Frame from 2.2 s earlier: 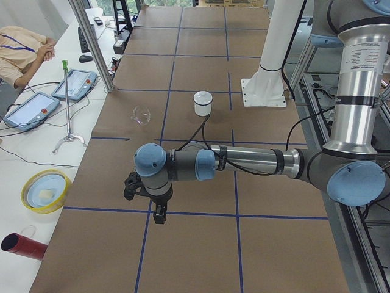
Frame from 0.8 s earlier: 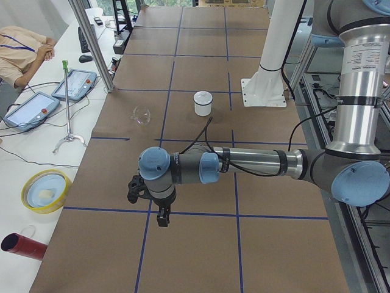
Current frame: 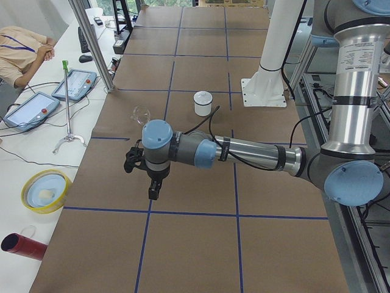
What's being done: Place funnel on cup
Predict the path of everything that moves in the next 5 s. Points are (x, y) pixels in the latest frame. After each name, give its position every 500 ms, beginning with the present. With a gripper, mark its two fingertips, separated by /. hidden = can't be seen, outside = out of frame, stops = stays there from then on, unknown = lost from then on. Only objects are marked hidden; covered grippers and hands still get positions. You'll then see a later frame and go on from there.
robot's left gripper: (156, 199)/(162, 178) (161, 147)/(165, 130) (174, 111)/(175, 97) (189, 99)/(189, 88) (198, 100)/(198, 90) (202, 99)/(201, 93) (203, 99)/(202, 92) (203, 98)/(203, 92) (203, 97)/(203, 93) (204, 93)/(204, 89) (203, 89)/(203, 85)

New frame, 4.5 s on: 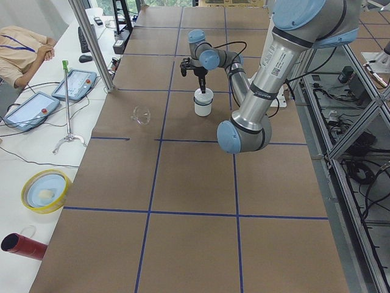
white cup lid: (204, 94) (204, 97) (205, 100) (205, 105) (204, 115) (203, 123) (203, 125) stops
robot's left gripper: (204, 94)/(204, 90) (203, 89)/(203, 85) (204, 94)/(203, 90) (206, 104)/(205, 99) (205, 116)/(204, 112) (204, 123)/(203, 118) (204, 126)/(203, 121) (204, 126)/(203, 122) (204, 127)/(203, 117) (196, 124)/(193, 112) (178, 121)/(171, 109)

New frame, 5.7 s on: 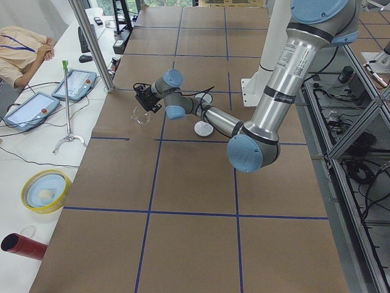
clear funnel: (141, 115) (141, 115) (141, 115) (141, 115) (141, 115) (140, 112) (138, 109) (148, 102) (165, 91) (181, 83) (194, 83)
robot's left gripper: (149, 111)/(138, 98) (145, 113)/(134, 101) (145, 116)/(134, 104) (143, 116)/(133, 104) (141, 115)/(132, 105) (137, 112)/(134, 109) (135, 108)/(135, 108) (135, 89)/(134, 88) (153, 76)/(153, 75) (179, 81)/(179, 81) (190, 80)/(190, 79)

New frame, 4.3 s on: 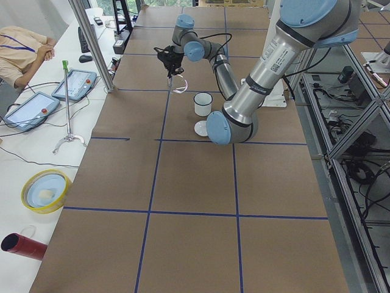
clear funnel: (177, 84) (190, 83) (200, 84) (201, 89) (203, 94) stops
robot's left gripper: (171, 79)/(171, 79) (189, 81)/(188, 81) (195, 80)/(195, 80) (200, 85)/(200, 85) (199, 90)/(198, 90) (199, 92)/(198, 91) (201, 91)/(195, 87) (185, 86)/(181, 79) (159, 103)/(159, 91) (144, 146)/(149, 129) (160, 177)/(163, 156)

